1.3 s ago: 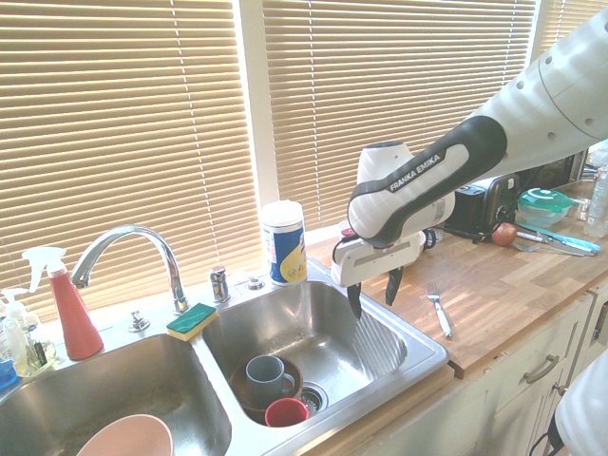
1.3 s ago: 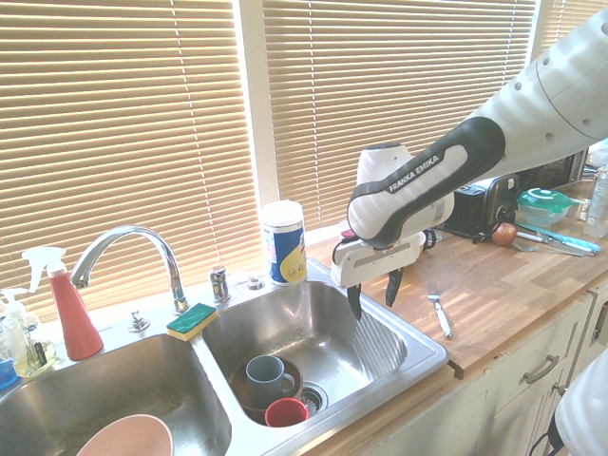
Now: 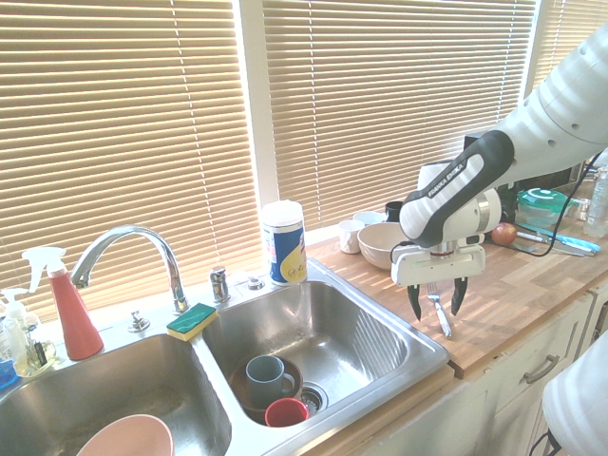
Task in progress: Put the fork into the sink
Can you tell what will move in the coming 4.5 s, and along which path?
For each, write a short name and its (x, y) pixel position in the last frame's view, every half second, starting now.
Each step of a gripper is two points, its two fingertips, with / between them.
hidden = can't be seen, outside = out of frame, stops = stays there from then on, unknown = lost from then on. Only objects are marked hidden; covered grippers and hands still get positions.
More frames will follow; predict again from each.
silver fork with white handle: (439, 310) (439, 310) (438, 310) (434, 312) (430, 313) (403, 299) (343, 317) (308, 350) (309, 374) (313, 387)
robot gripper: (419, 320)/(454, 315) (422, 324)/(456, 319) (428, 323)/(450, 321) (433, 321)/(441, 320) (432, 319)/(438, 317) (404, 305)/(410, 303) (343, 323)/(351, 320) (308, 356)/(315, 352) (310, 380)/(317, 377) (312, 397)/(321, 392)

